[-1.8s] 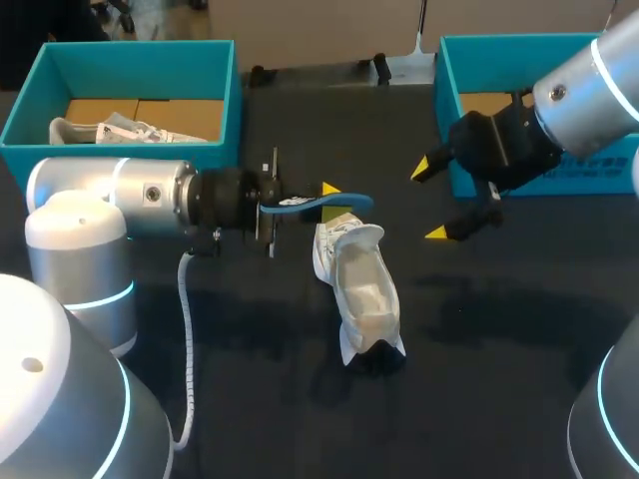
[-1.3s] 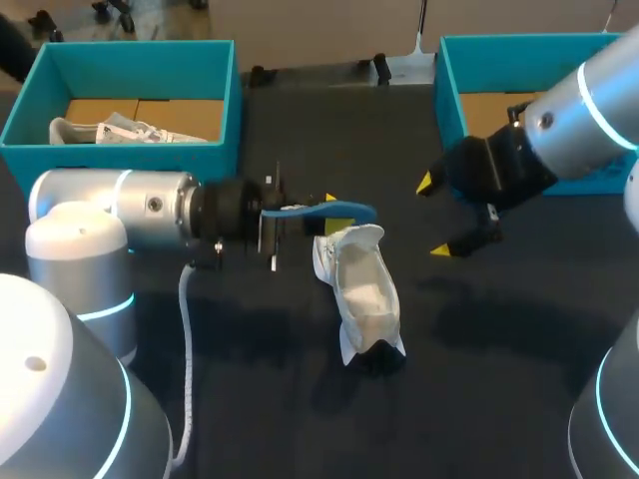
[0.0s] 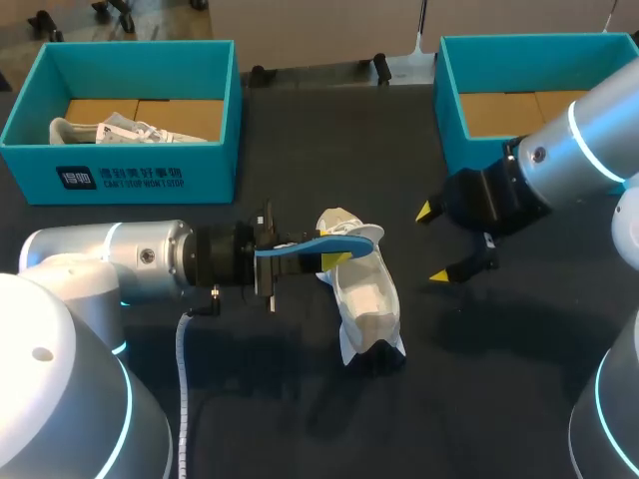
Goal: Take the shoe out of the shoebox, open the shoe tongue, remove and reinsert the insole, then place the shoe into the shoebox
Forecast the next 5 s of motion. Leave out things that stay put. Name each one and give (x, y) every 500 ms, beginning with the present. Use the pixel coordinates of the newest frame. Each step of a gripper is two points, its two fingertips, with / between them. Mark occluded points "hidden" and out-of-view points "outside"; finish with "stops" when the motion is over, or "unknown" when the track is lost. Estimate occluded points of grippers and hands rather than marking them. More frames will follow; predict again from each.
black and blue insole: (321, 246) (319, 246) (320, 254) (326, 272) (336, 282) (342, 287) (348, 292) (353, 297) (357, 299) stops
robot's left gripper: (351, 248)/(351, 252) (351, 248)/(351, 252) (351, 257)/(351, 261) (356, 265)/(356, 270) (365, 272)/(365, 276) (362, 283)/(362, 287) (365, 282)/(365, 286) (372, 282)/(372, 286) (381, 283)/(381, 286) (374, 291)/(374, 294) (376, 290)/(376, 293)
robot's right gripper: (435, 277)/(423, 225) (428, 290)/(416, 237) (427, 289)/(415, 237) (427, 289)/(413, 237) (420, 291)/(407, 240) stops

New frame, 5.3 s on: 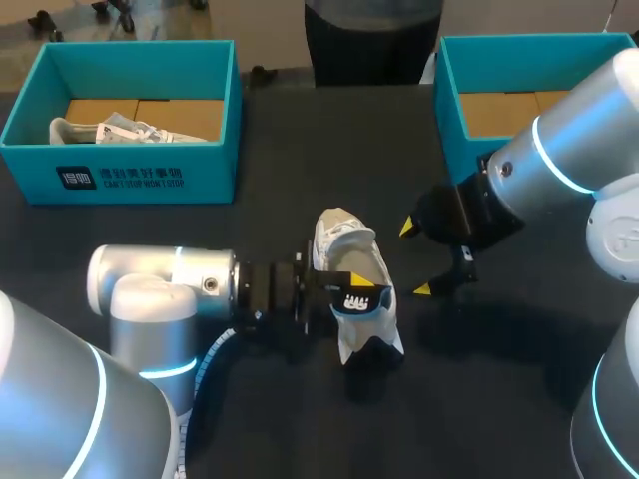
black and blue insole: (361, 299) (364, 298) (364, 294) (364, 290) (363, 283) (365, 288) (364, 283) (363, 278) (366, 282) (362, 278) (362, 277)
robot's left gripper: (372, 288)/(372, 291) (377, 277)/(377, 293) (370, 279)/(370, 300) (367, 297)/(367, 301) (366, 287)/(366, 290) (375, 286)/(374, 301) (370, 293)/(370, 296) (377, 280)/(377, 286) (371, 284)/(370, 299) (360, 298)/(360, 300) (361, 284)/(361, 287)

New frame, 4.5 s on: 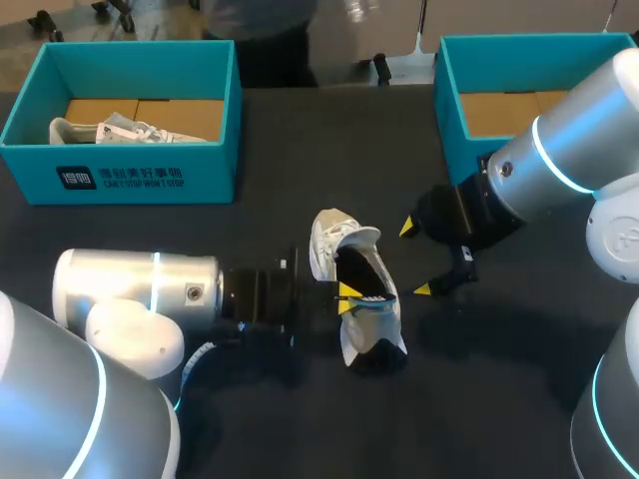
robot's left gripper: (360, 298)/(360, 300) (361, 284)/(361, 287) (369, 281)/(368, 295) (361, 291)/(361, 294) (361, 283)/(360, 291) (362, 276)/(361, 299) (358, 296)/(358, 298) (362, 267)/(360, 304) (349, 239)/(338, 297) (352, 226)/(323, 281) (353, 228)/(319, 280)

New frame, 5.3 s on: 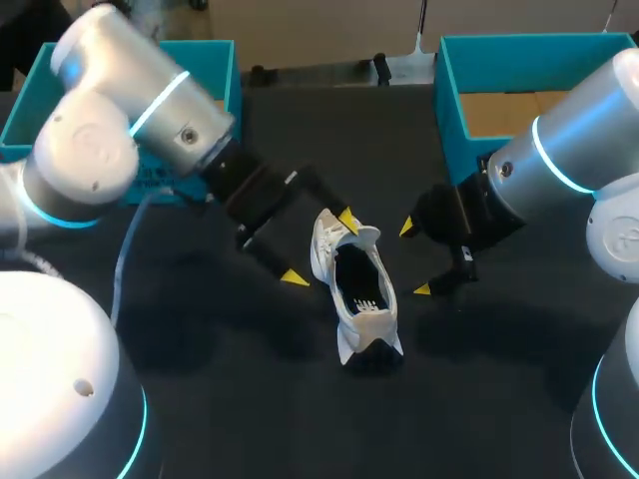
robot's left gripper: (353, 235)/(310, 281) (369, 239)/(317, 274) (378, 236)/(323, 267) (375, 242)/(320, 272) (376, 229)/(318, 249) (368, 224)/(331, 234) (355, 232)/(354, 232) (355, 231)/(354, 232) (352, 240)/(351, 240) (356, 271)/(355, 271) (364, 293)/(364, 293)
robot's right gripper: (420, 291)/(407, 240) (420, 291)/(407, 240) (434, 285)/(421, 235) (474, 262)/(463, 212) (507, 251)/(492, 200) (519, 245)/(504, 194) stops

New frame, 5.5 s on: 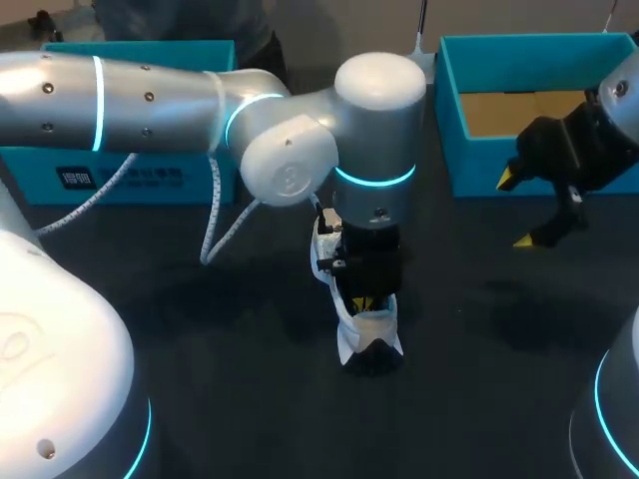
robot's left gripper: (362, 304)/(361, 304) (368, 300)/(367, 300) (370, 324)/(369, 324) (370, 316)/(369, 316) (359, 282)/(358, 282) (372, 275)/(349, 279) (380, 273)/(327, 279) (383, 273)/(330, 278) (383, 270)/(328, 271) (371, 226)/(315, 227) (359, 224)/(316, 226)

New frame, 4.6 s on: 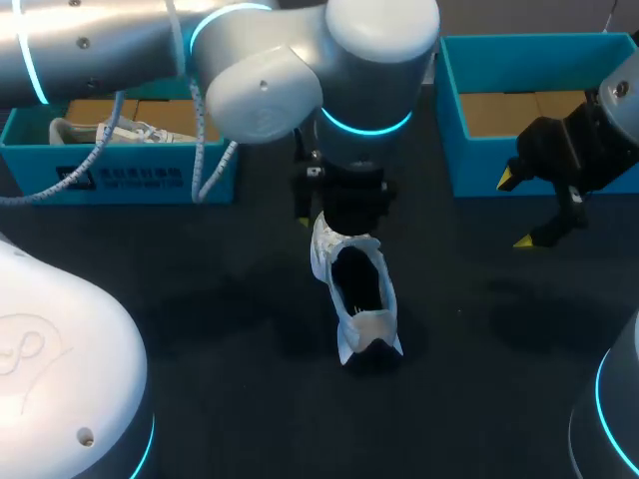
robot's left gripper: (364, 218)/(309, 220) (362, 228)/(320, 230) (367, 239)/(329, 240) (356, 242)/(332, 243) (361, 263)/(339, 263) (372, 256)/(339, 259) (379, 277)/(350, 282) (378, 242)/(327, 262) (380, 239)/(333, 266) (363, 248)/(335, 291) (352, 258)/(352, 305)

